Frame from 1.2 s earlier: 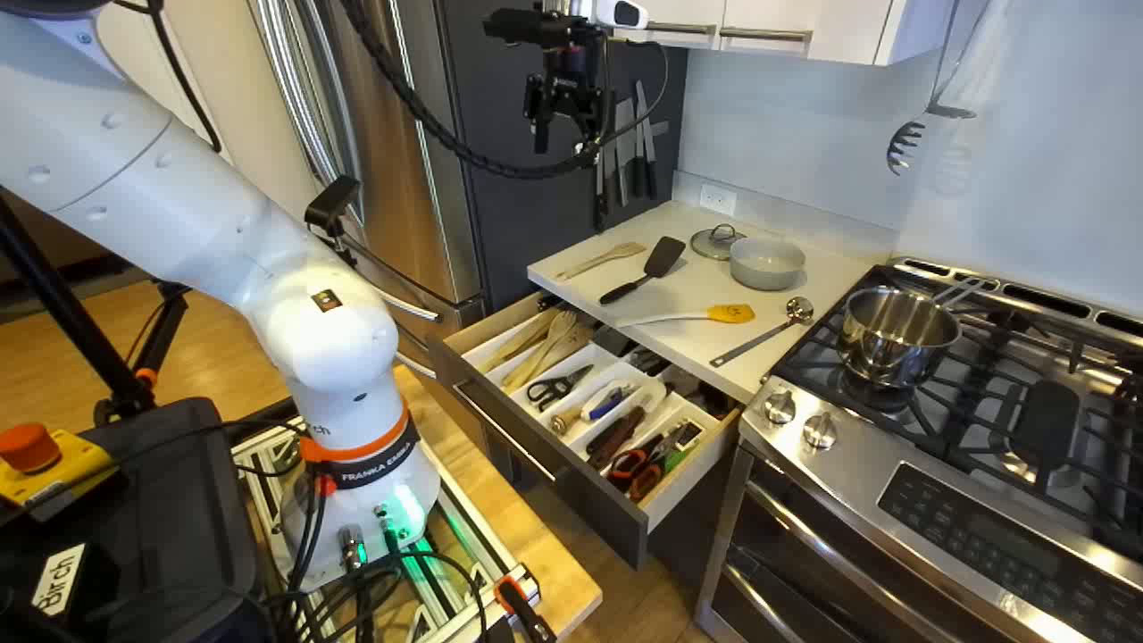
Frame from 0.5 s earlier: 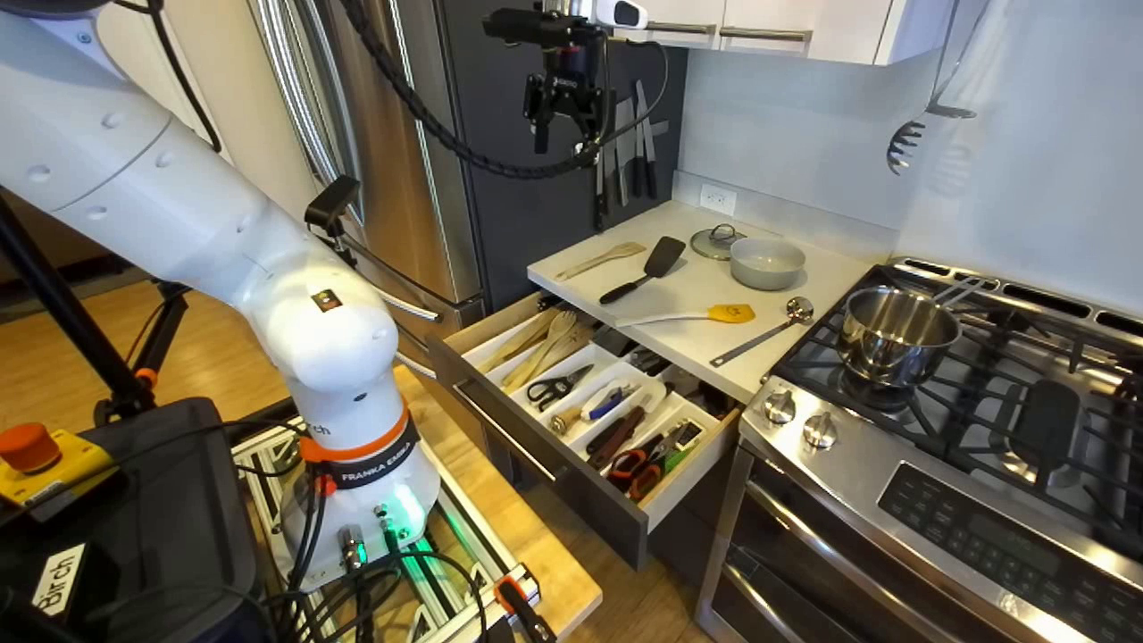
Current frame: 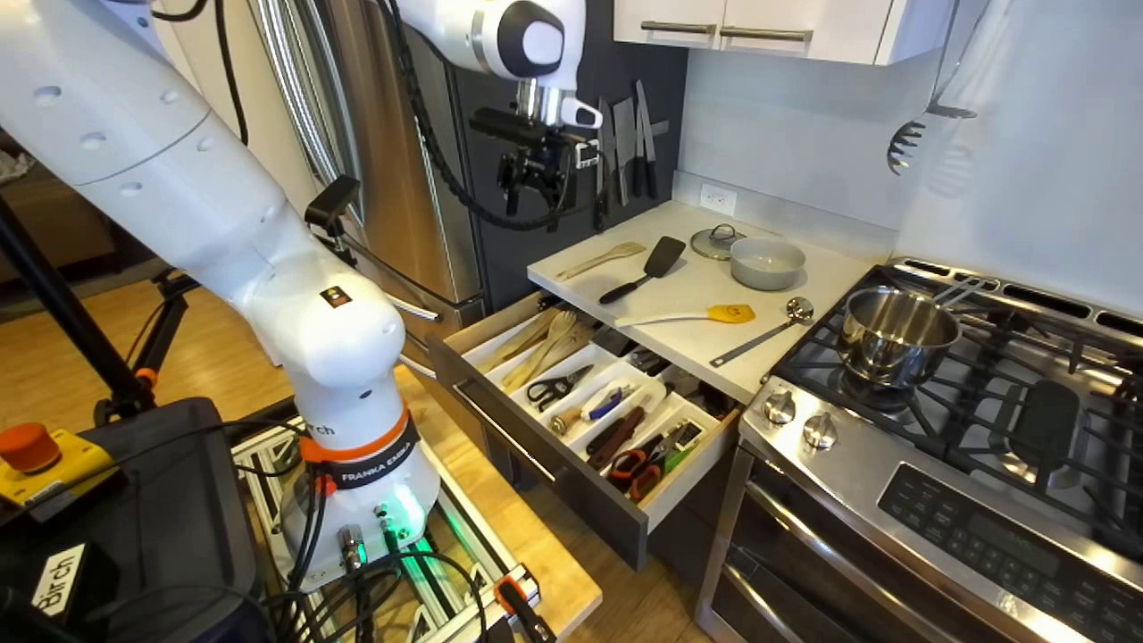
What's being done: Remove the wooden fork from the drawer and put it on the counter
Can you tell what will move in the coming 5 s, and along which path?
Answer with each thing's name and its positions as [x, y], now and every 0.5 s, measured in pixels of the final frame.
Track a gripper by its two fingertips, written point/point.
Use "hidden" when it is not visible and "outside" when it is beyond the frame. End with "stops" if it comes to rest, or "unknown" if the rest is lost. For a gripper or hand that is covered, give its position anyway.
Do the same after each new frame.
gripper: [553, 233]/[515, 218] [515, 303]/[478, 290] [537, 305]/[504, 294] [544, 345]/[516, 329] [538, 370]/[512, 351] [550, 359]/[523, 341] [551, 354]/[531, 344] [544, 364]/[522, 353] [535, 368]/[526, 363] [536, 367]/[528, 363] [549, 361]/[542, 357]

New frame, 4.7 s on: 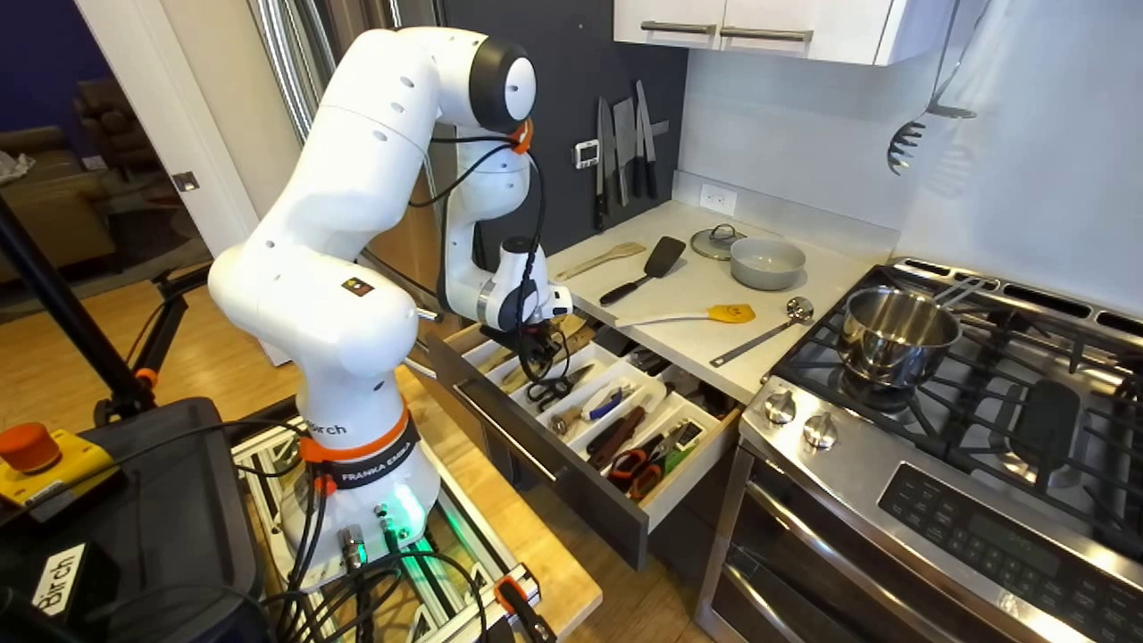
wooden fork: [545, 348] [543, 347] [541, 344] [534, 332] [524, 314] [524, 297] [563, 284] [602, 271] [643, 259] [665, 266] [670, 284]
gripper: [543, 364]/[535, 360] [542, 356]/[535, 350] [535, 348]/[529, 341] [507, 338]/[502, 330] [468, 326]/[461, 317] [519, 307]/[512, 298] [594, 307]/[588, 299] [607, 304]/[601, 295] [629, 278]/[622, 270] [659, 287]/[652, 280] [660, 298]/[653, 290]

